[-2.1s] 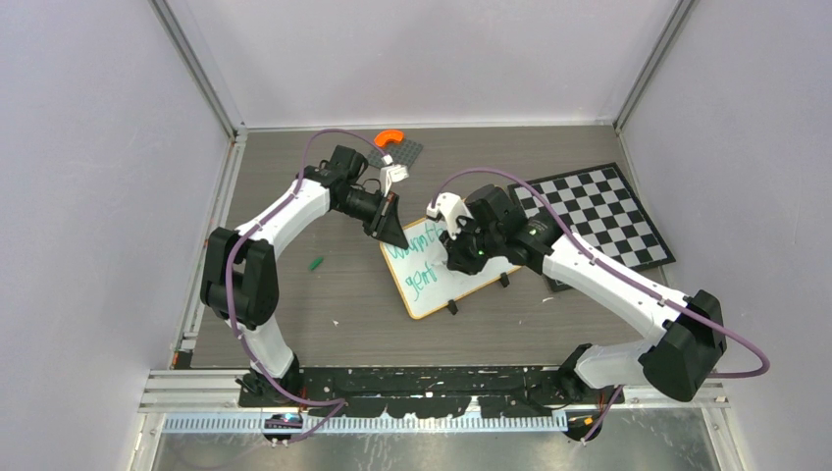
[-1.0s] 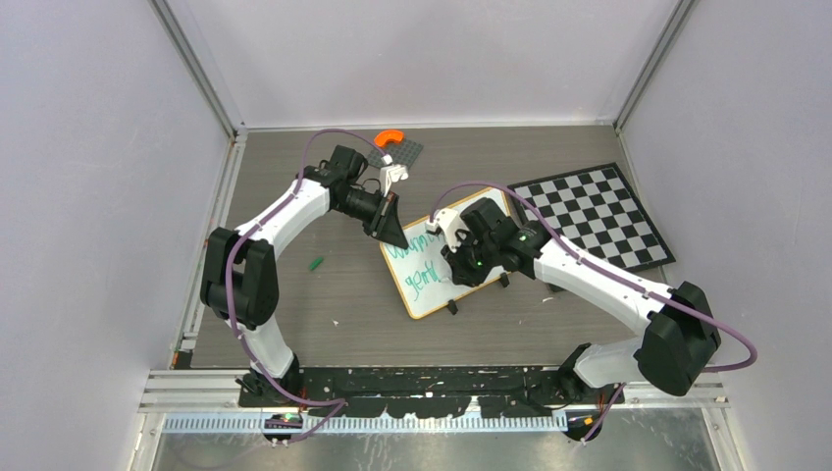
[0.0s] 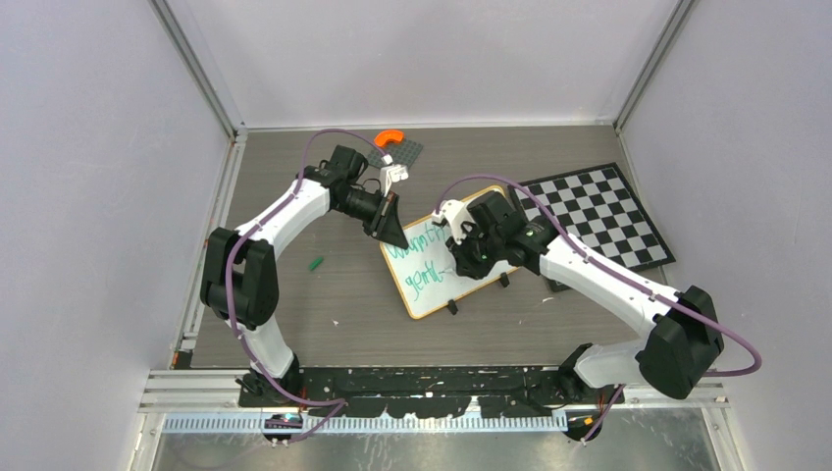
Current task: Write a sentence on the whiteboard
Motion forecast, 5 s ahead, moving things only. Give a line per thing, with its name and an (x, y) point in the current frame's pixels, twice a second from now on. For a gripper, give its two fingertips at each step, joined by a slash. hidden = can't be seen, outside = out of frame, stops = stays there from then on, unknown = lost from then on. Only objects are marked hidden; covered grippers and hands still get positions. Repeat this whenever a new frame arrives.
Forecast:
white marker pen: (464, 272) (460, 269) (463, 277) (471, 273) (475, 268) (476, 264) (478, 261) (475, 259) (478, 260) (482, 262) (484, 264)
robot's right gripper: (461, 270)/(463, 267) (457, 265)/(459, 262) (460, 277)/(462, 274) (470, 273)/(473, 270) (473, 266)/(476, 263) (466, 264)/(469, 261) (475, 259)/(478, 257) (470, 254)/(472, 251) (476, 269)/(479, 266) (479, 259)/(482, 256) (480, 264)/(483, 261)

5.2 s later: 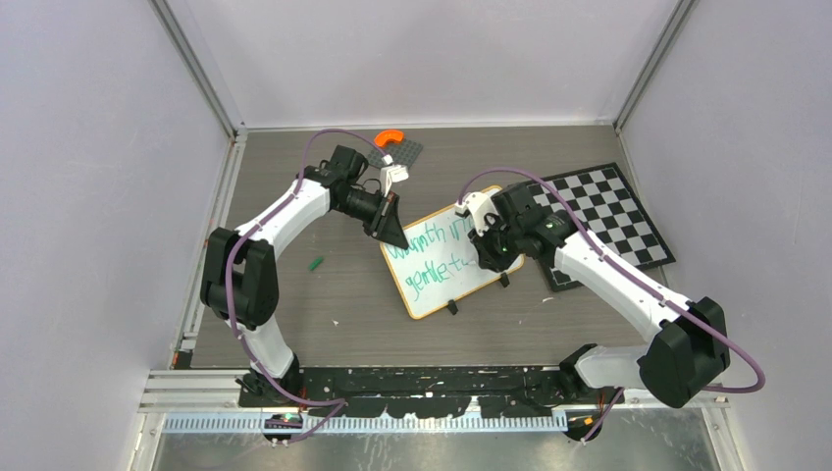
white marker pen: (486, 265) (487, 263) (487, 261) (489, 258) (489, 256) (489, 255) (492, 261) (496, 260) (499, 254) stops
robot's right gripper: (483, 263)/(486, 260) (482, 259)/(485, 256) (478, 259)/(480, 257) (485, 257)/(488, 254) (487, 254)/(489, 251) (487, 253)/(489, 250) (490, 263)/(493, 261) (494, 259)/(497, 257) (495, 251)/(499, 249) (494, 249)/(497, 247) (499, 261)/(502, 259)

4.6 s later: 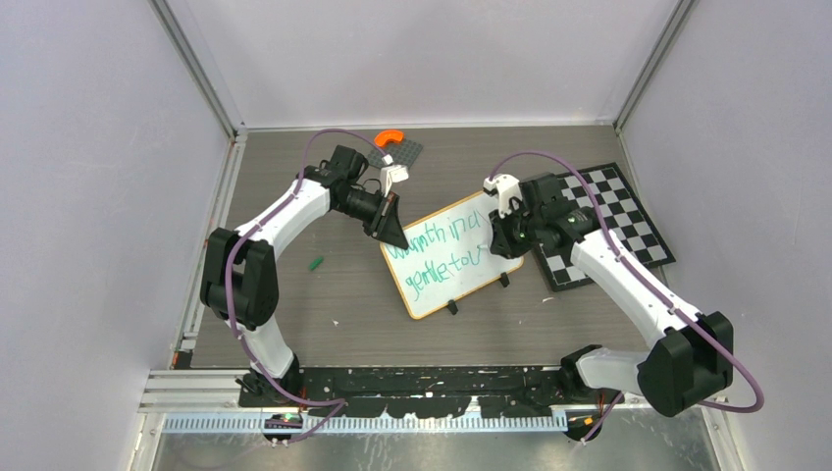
white marker pen: (498, 251) (504, 258) (504, 250) (502, 251) (504, 250) (509, 243) (510, 236) (508, 245) (509, 249) (510, 252) (514, 245)
robot's right gripper: (494, 249)/(497, 247) (500, 261)/(503, 259) (503, 248)/(506, 246) (499, 248)/(502, 246) (500, 256)/(503, 254) (506, 245)/(509, 243) (506, 232)/(509, 230) (504, 239)/(507, 236) (508, 256)/(511, 254) (507, 252)/(510, 250) (511, 243)/(515, 241)

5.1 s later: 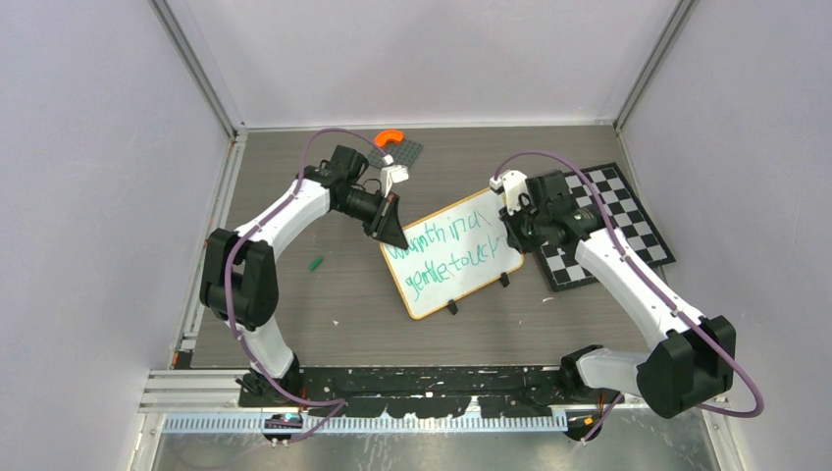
white marker pen: (515, 245) (519, 255) (523, 258) (519, 257) (516, 255) (506, 250) (498, 239) (491, 237) (490, 237) (485, 233) (478, 229)
green marker cap: (316, 264) (316, 264) (316, 264) (316, 264) (316, 264) (316, 264) (316, 264) (316, 264) hidden hidden (346, 203)
robot's left gripper: (408, 246)/(408, 246) (408, 246)/(408, 246) (408, 246)/(408, 246) (408, 246)/(408, 246) (410, 247)/(410, 247) (409, 249)/(416, 260) (310, 196)/(328, 206) (294, 257)/(309, 265) (306, 262)/(318, 272) (315, 264)/(316, 265) (349, 209)/(350, 211)
robot's right gripper: (512, 242)/(515, 240) (516, 253)/(519, 251) (521, 257)/(524, 255) (519, 251)/(522, 249) (513, 254)/(515, 251) (503, 249)/(505, 246) (493, 238)/(495, 236) (487, 235)/(489, 233) (486, 236)/(488, 233) (485, 236)/(487, 234) (475, 228)/(477, 227)

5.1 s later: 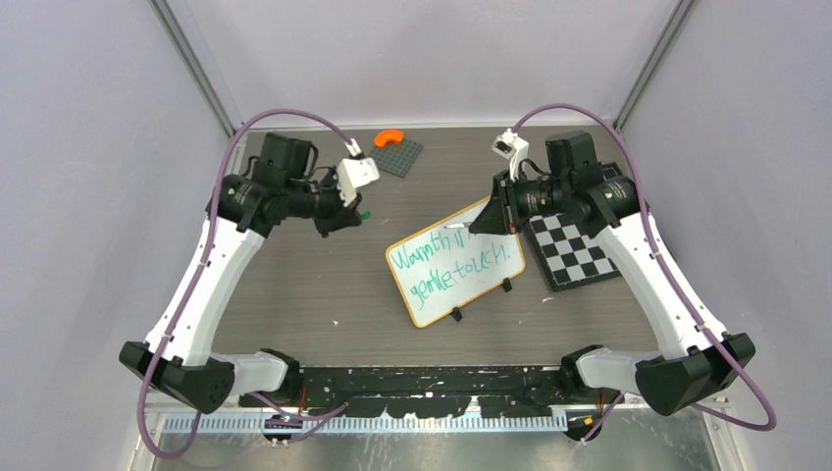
white marker pen: (472, 228) (455, 239) (441, 249) (439, 253) (439, 254) (439, 254) (439, 254) (440, 250) (442, 236) (444, 226) (440, 244)
green marker cap: (363, 216) (381, 237) (396, 254) (399, 260) (404, 261) (409, 260) (413, 258) (416, 254) (418, 239) (420, 229) (418, 248)
robot's left gripper: (359, 217)/(359, 219) (383, 247)/(384, 249) (394, 256)/(394, 258) (397, 260)/(397, 262) (400, 263)/(400, 265) (405, 264)/(405, 266) (417, 258)/(417, 259) (417, 260)/(418, 262) (418, 253)/(420, 260) (397, 206)/(406, 234) (421, 245)/(422, 257)
robot's right gripper: (472, 228)/(474, 226) (455, 238)/(456, 236) (444, 250)/(444, 248) (442, 254)/(443, 253) (443, 255)/(444, 254) (440, 257)/(441, 256) (437, 256)/(438, 255) (436, 258)/(438, 257) (440, 253)/(441, 252) (443, 227)/(444, 227) (438, 246)/(438, 245)

